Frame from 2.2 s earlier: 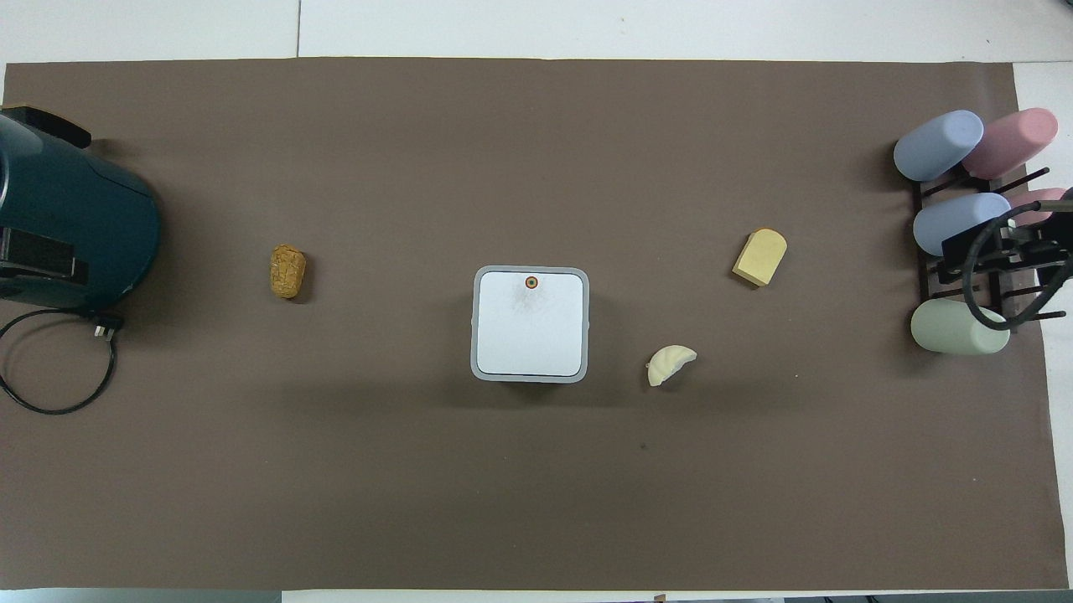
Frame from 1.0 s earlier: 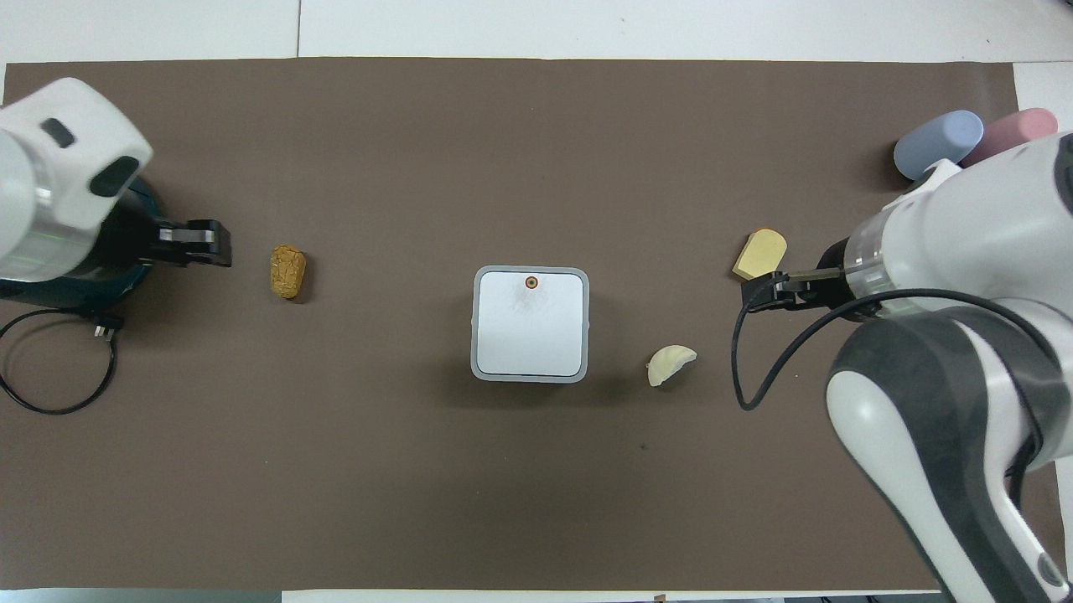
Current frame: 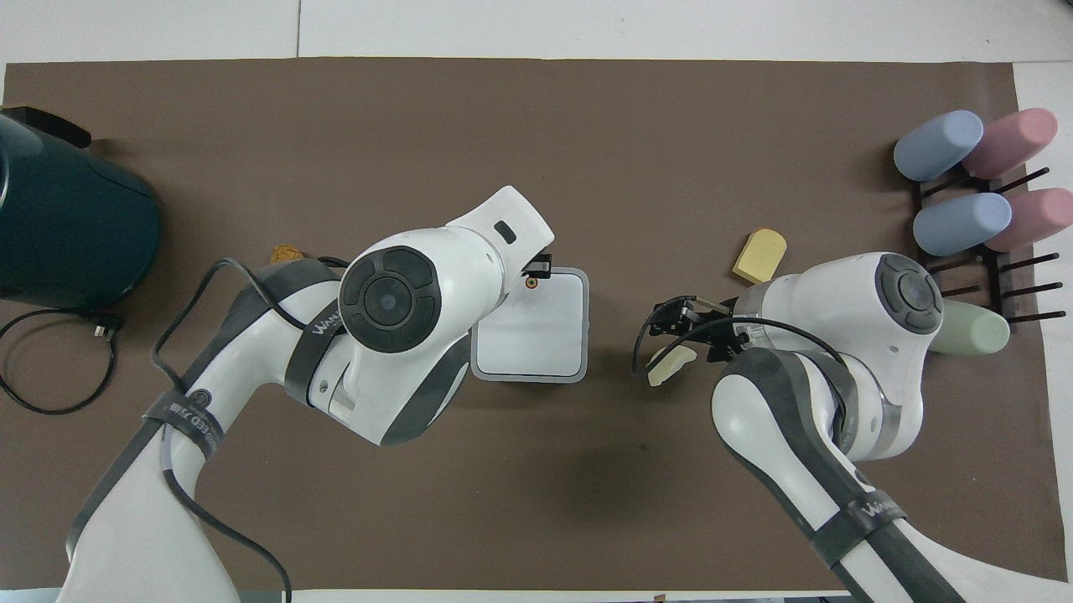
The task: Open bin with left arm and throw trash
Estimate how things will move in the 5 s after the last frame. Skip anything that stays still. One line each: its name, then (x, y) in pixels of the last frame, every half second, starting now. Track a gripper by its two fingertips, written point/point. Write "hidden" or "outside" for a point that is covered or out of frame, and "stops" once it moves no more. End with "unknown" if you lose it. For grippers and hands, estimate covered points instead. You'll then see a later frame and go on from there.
pale dumpling: (671, 363) (671, 363) (671, 363) (667, 350) (620, 294) (566, 287) (522, 314) (501, 305) stops
robot's left gripper: (510, 250)/(509, 250) (534, 268)/(534, 268) (518, 292)/(518, 292) (383, 307)/(382, 307) (265, 284)/(205, 289) (148, 277)/(61, 283) (84, 270)/outside (92, 269)/outside (209, 264)/(130, 270) (291, 270)/(227, 276) (308, 267)/(252, 269)
robot's right gripper: (707, 354)/(654, 330) (701, 368)/(651, 342) (690, 376)/(647, 355) (663, 367)/(652, 362) (642, 278)/(636, 274) (511, 305)/(506, 301) (538, 315)/(497, 284) (572, 308)/(513, 275) (699, 234)/(635, 231) (771, 250)/(710, 246) (786, 252)/(727, 246)

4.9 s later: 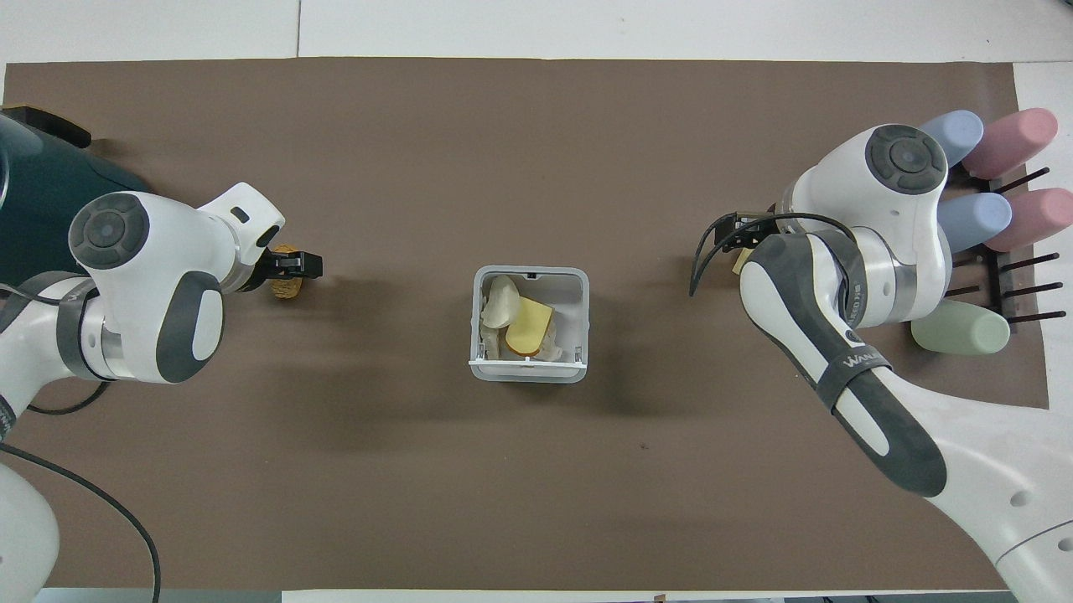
pale dumpling: (500, 301) (500, 301) (500, 301) (500, 301) hidden (524, 308) (521, 315) (517, 324) (513, 322) hidden (546, 301)
brown nugget: (287, 271) (283, 266) (346, 267) (470, 304) (526, 325) (559, 355) stops
yellow food slice: (759, 256) (759, 256) (759, 255) hidden (750, 242) (689, 244) (533, 275) (501, 326) (521, 334) (538, 336) (545, 333)
robot's left gripper: (308, 266)/(251, 270) (295, 263)/(270, 263) (344, 247)/(316, 248) (487, 292)/(458, 293) (529, 286)/(472, 288) (464, 282)/(394, 287) (292, 246)/(216, 253) (155, 242)/(68, 248) (93, 254)/outside (87, 261)/outside (85, 261)/outside
robot's right gripper: (785, 251)/(726, 246) (785, 261)/(728, 255) (768, 262)/(741, 262) (765, 249)/(759, 249) (750, 241)/(744, 240) (703, 239)/(698, 237) (514, 270)/(509, 266) (507, 315)/(502, 310) (533, 333)/(489, 294) (544, 330)/(492, 284) (656, 274)/(582, 249)

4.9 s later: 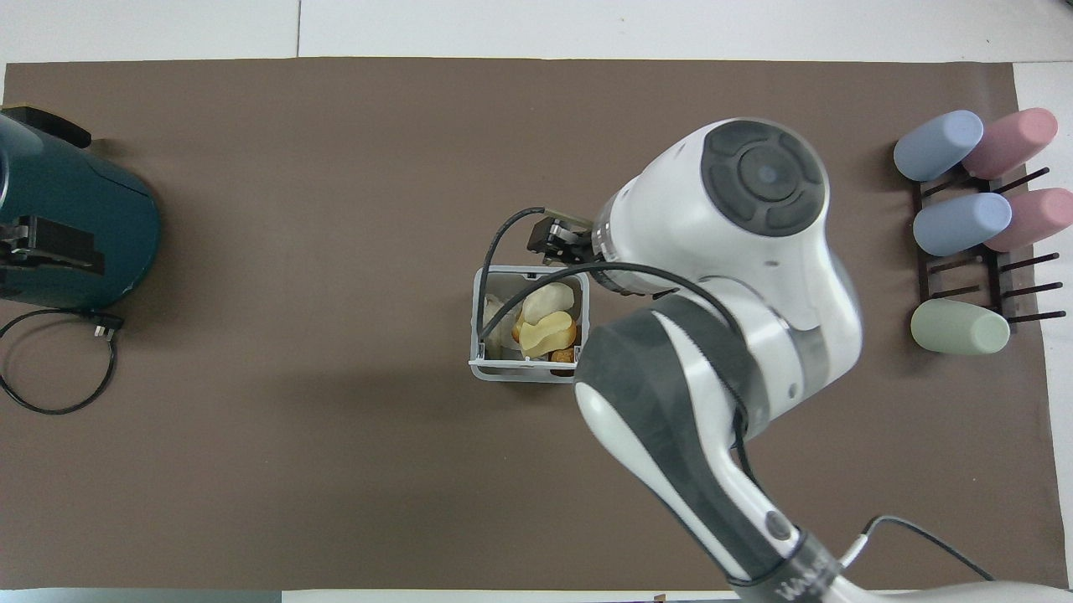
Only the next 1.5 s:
robot's right gripper: (630, 282)/(558, 255) (912, 262)/(820, 255) (968, 280)/(877, 284) (1012, 278)/(921, 278)

